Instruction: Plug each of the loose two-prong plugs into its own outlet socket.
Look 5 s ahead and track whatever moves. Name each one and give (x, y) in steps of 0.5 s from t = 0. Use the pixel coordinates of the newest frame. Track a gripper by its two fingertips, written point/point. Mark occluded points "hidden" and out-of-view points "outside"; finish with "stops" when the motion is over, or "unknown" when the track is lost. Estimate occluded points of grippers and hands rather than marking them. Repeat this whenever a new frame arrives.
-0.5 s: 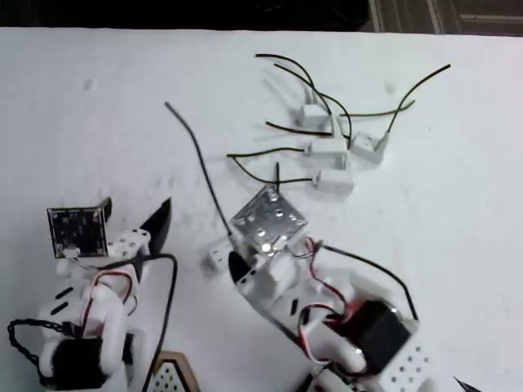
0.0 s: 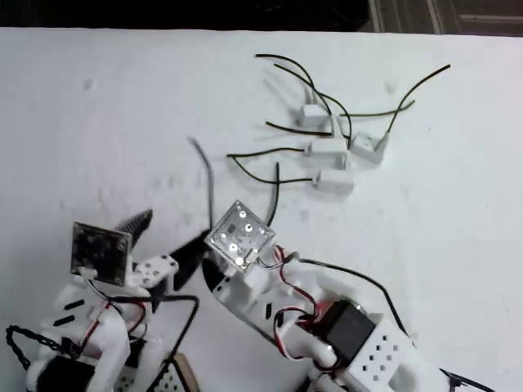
white socket block with black wires: (232, 256) (231, 256) (230, 256) (229, 256) (227, 256) (224, 262) (227, 254) (242, 222) (281, 147) (287, 143) (288, 144)
left gripper: (210, 229)/(152, 209) (165, 218)/(107, 218) (120, 207)/(61, 228) (101, 221)/(56, 238) (101, 221)/(56, 238) (101, 221)/(56, 238) (105, 222)/(59, 238) (112, 223)/(66, 236) (119, 227)/(74, 234) (126, 227)/(80, 233) (147, 226)/(100, 230)
right gripper: (205, 256)/(230, 238) (211, 249)/(235, 234) (217, 241)/(241, 230) (215, 250)/(241, 240) (215, 255)/(238, 244) (211, 264)/(233, 251) (213, 258)/(235, 244) (229, 227)/(250, 213) (268, 147)/(292, 136) (271, 147)/(299, 136) (268, 189)/(301, 171)

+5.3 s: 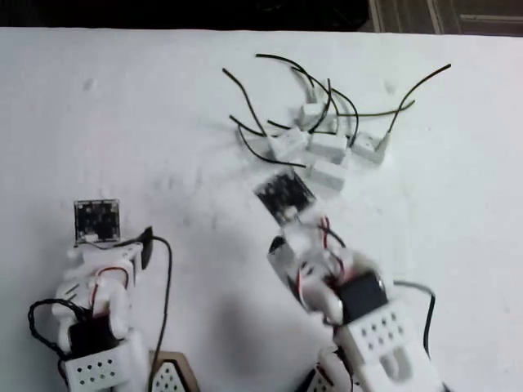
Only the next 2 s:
left gripper: (151, 226)/(105, 230) (153, 235)/(119, 235) (155, 243)/(132, 240) (152, 252)/(136, 248) (150, 257)/(136, 254)
right gripper: (274, 240)/(299, 222) (277, 250)/(298, 236) (280, 260)/(297, 250) (284, 274)/(298, 266) (288, 283)/(300, 275)

